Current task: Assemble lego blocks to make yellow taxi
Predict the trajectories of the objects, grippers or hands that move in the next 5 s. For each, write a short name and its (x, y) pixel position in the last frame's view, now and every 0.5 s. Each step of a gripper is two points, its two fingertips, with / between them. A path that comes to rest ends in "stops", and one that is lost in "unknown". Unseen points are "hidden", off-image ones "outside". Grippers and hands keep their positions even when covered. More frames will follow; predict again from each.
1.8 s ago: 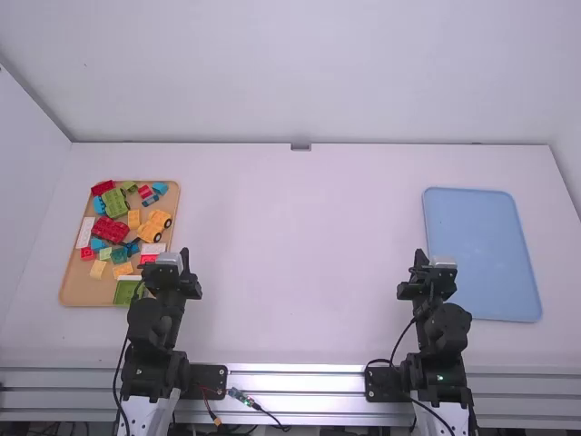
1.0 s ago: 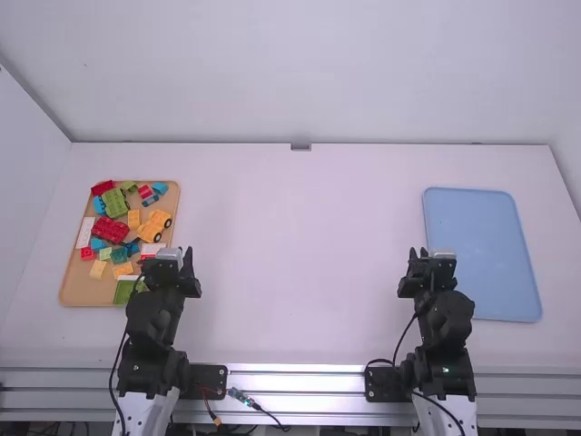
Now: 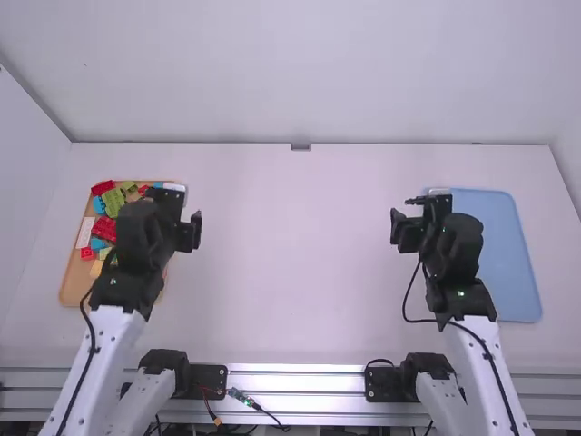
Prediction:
yellow wheeled car base: hidden (154, 226) (154, 226) (154, 226) (154, 226) (149, 227) (145, 221) (199, 232) (268, 247) (293, 267) (293, 271)
robot's left gripper: (165, 207)/(198, 213) (135, 169)/(173, 182) (135, 184)/(165, 201) (142, 206)/(168, 218) (145, 210)/(169, 221) (149, 217)/(165, 223) (150, 214)/(166, 218) (190, 181)/(206, 190) (279, 232)/(283, 251) (305, 258)/(303, 277) (301, 255)/(300, 287)
robot's right gripper: (392, 210)/(423, 207) (384, 191)/(422, 188) (382, 186)/(422, 182) stops

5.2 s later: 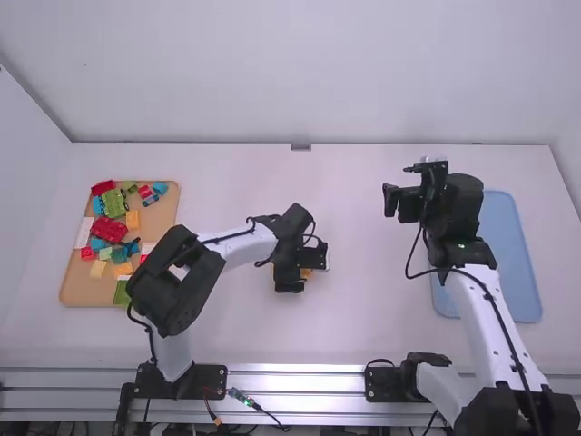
pale yellow brick: (98, 269) hidden (98, 269) (98, 269) (98, 269) (98, 269) hidden hidden (97, 270) (89, 239) (140, 240)
robot's left gripper: (298, 256)/(298, 289) (246, 191)/(260, 226) (102, 202)/(140, 215) (59, 234)/(101, 235) (72, 258)/(109, 259) (80, 264)/(111, 265) (80, 266)/(109, 266) (92, 268)/(110, 267) (96, 268)/(105, 267) (77, 237)/(86, 235) (169, 204)/(177, 209)
robot's right gripper: (384, 186)/(424, 181) (381, 185)/(421, 179) (372, 181)/(412, 174) (368, 181)/(408, 172) (364, 179)/(403, 166) stops

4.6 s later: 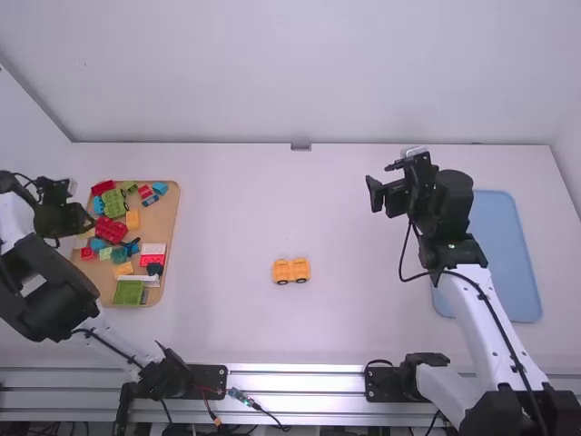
pale yellow brick: (87, 231) (154, 242) (220, 254) (248, 263) (251, 268) stops
robot's left gripper: (82, 227)/(91, 225) (198, 212)/(205, 218) (246, 246)/(247, 255) (251, 261)/(251, 269) (253, 256)/(252, 286) (255, 248)/(259, 280) (247, 247)/(249, 280) (248, 244)/(253, 279) (248, 245)/(254, 279) (252, 256)/(256, 279) (253, 262)/(254, 271)
robot's right gripper: (367, 178)/(407, 164) (364, 178)/(403, 165) (369, 194)/(406, 182) (352, 224)/(378, 192) (342, 244)/(359, 213) (332, 254)/(344, 220) (312, 277)/(314, 242) (296, 283)/(297, 249) (295, 285)/(296, 251) stops

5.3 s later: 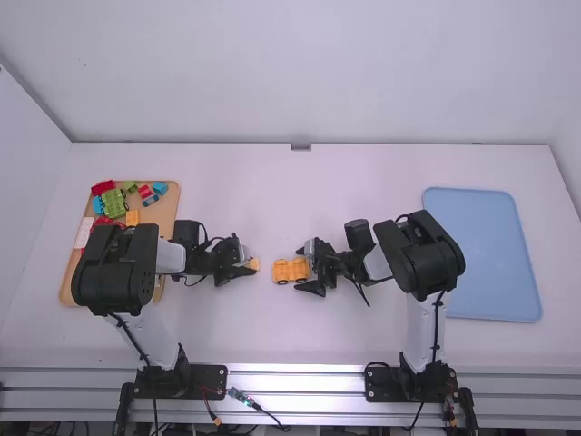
pale yellow brick: (252, 264) (260, 258) (273, 263) (276, 263) (281, 266) (285, 268) stops
robot's left gripper: (254, 261)/(255, 268) (260, 255)/(262, 263) (275, 258)/(276, 266) (277, 258)/(278, 266) (281, 261)/(282, 269) (287, 264)/(287, 272) (289, 264)/(289, 272) (288, 262)/(288, 270) (285, 255)/(287, 277) (287, 258)/(287, 258) (288, 266)/(288, 266)
robot's right gripper: (295, 286)/(296, 253) (293, 282)/(294, 250) (284, 281)/(284, 257) (283, 276)/(285, 257) (286, 282)/(285, 262) stops

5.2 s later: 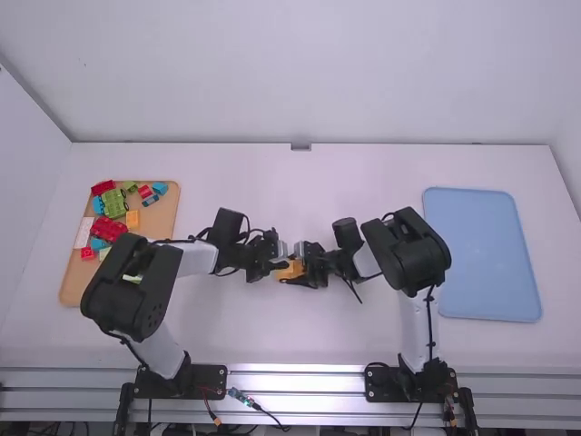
robot's left gripper: (287, 266)/(287, 266) (290, 265)/(290, 265) (272, 239)/(276, 253) (208, 197)/(236, 217) (171, 215)/(202, 218) (137, 232)/(170, 214) (126, 258)/(144, 226) (123, 267)/(127, 236) (129, 277)/(128, 250) (130, 282)/(127, 263) (128, 275)/(127, 269)
robot's right gripper: (288, 280)/(287, 261) (288, 280)/(287, 261) (290, 278)/(290, 259) (290, 282)/(291, 250) (311, 278)/(321, 248) (315, 268)/(329, 236) (313, 258)/(328, 225) stops

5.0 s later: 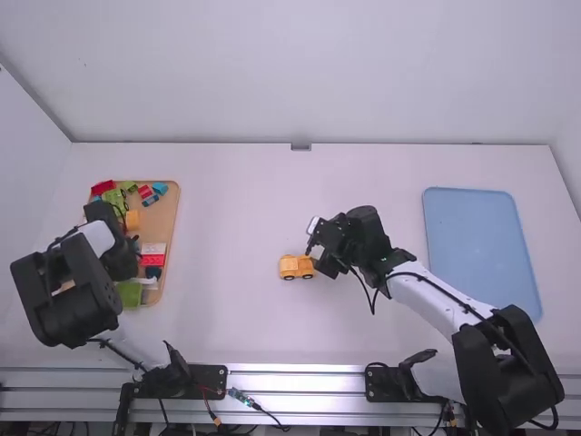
yellow sloped brick: hidden hidden (169, 191) (231, 192) (281, 213) (284, 218) (284, 220) (296, 216) (318, 223) (336, 242) (352, 264)
robot's left gripper: (128, 275)/(127, 269) (126, 256)/(125, 249) (158, 203)/(160, 197) (228, 191)/(232, 192) (279, 214)/(280, 219) (282, 221)/(283, 226) (282, 224)/(283, 230) (275, 215)/(281, 236) (271, 222)/(279, 239) (260, 221)/(276, 236) (238, 192)/(263, 211)
robot's right gripper: (312, 257)/(328, 223) (312, 257)/(328, 223) (302, 239)/(325, 210) (306, 218)/(325, 198) (296, 221)/(297, 202) (286, 224)/(285, 213) (285, 220)/(285, 216) (298, 215)/(298, 209) (313, 225)/(317, 223) (340, 239)/(345, 233) (349, 262)/(351, 254)

